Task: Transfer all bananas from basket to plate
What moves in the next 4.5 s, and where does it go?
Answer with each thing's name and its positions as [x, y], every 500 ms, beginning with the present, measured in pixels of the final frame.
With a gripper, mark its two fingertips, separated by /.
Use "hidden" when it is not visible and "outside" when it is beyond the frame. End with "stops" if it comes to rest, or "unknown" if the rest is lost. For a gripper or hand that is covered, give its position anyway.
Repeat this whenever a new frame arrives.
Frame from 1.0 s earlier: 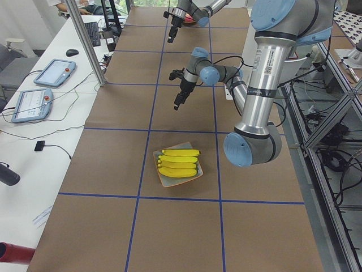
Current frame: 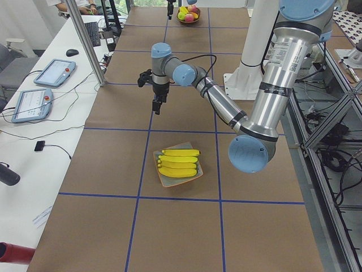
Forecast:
robot's left gripper: [158, 114]/[164, 103] [156, 122]/[161, 110] [158, 135]/[163, 122] [157, 147]/[162, 132] [154, 150]/[160, 135] [155, 149]/[159, 133] stops
robot's right gripper: [171, 21]/[170, 18] [173, 14]/[171, 11] [175, 13]/[173, 9] [175, 12]/[172, 8] [176, 11]/[173, 7] stops

